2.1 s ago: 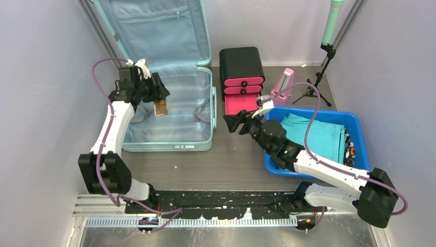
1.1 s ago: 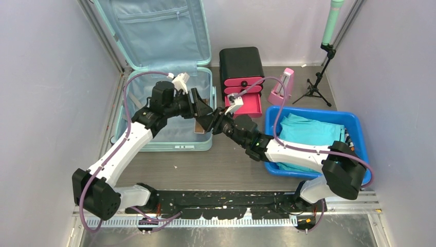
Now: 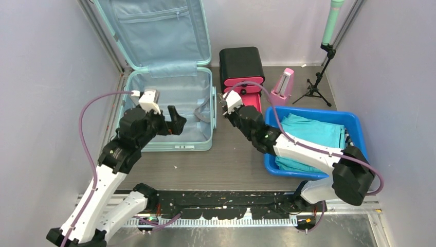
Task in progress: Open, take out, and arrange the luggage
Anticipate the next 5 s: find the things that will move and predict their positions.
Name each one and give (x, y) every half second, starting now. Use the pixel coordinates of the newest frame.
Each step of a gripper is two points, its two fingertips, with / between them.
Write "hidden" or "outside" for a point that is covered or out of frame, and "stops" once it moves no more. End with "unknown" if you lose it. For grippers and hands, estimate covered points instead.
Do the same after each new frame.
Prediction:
flat brown box: (225, 104) hidden hidden hidden hidden hidden hidden hidden hidden hidden (238, 108)
robot's left gripper: (165, 116)/(186, 118) (153, 125)/(175, 128) (150, 125)/(172, 128) (148, 125)/(170, 127) (147, 125)/(170, 128) stops
robot's right gripper: (229, 108)/(231, 106) (242, 104)/(243, 102) (241, 105)/(241, 103) (243, 108)/(243, 100) (244, 108)/(245, 104) (240, 103)/(240, 101) (238, 105)/(239, 102) (239, 111)/(240, 109) (237, 117)/(237, 114) (236, 121)/(236, 121) (239, 112)/(239, 112)

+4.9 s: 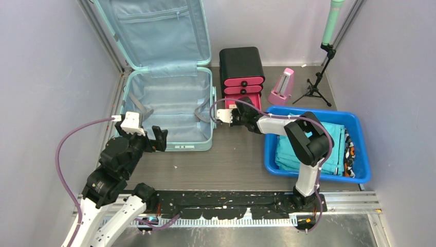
pink drawer with black knob: (243, 102) (243, 97) (243, 93) stops
robot's left gripper: (144, 126)/(167, 129) (144, 126)/(167, 129) (144, 126)/(167, 129) (144, 126)/(167, 129) (150, 126)/(173, 130) (169, 121)/(189, 128) (177, 126)/(194, 134) (164, 130)/(184, 137) (156, 130)/(177, 137) stops
robot's right gripper: (238, 114)/(238, 114) (239, 103)/(239, 103) (237, 97)/(237, 97) (238, 99)/(238, 99) (237, 99)/(242, 95) (239, 118)/(258, 118) (255, 121)/(275, 122) (239, 116)/(242, 115) (237, 112)/(237, 112) (241, 102)/(241, 102) (241, 101)/(241, 101)

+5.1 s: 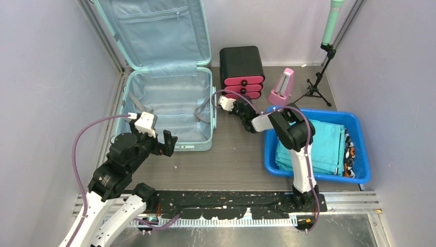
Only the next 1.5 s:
robot's left gripper: (156, 129)/(177, 136) (157, 129)/(178, 136) (168, 123)/(188, 130) (174, 124)/(192, 132)
robot's right gripper: (241, 101)/(241, 101) (242, 103)/(242, 103) (251, 115)/(269, 109) (268, 126)/(286, 128)

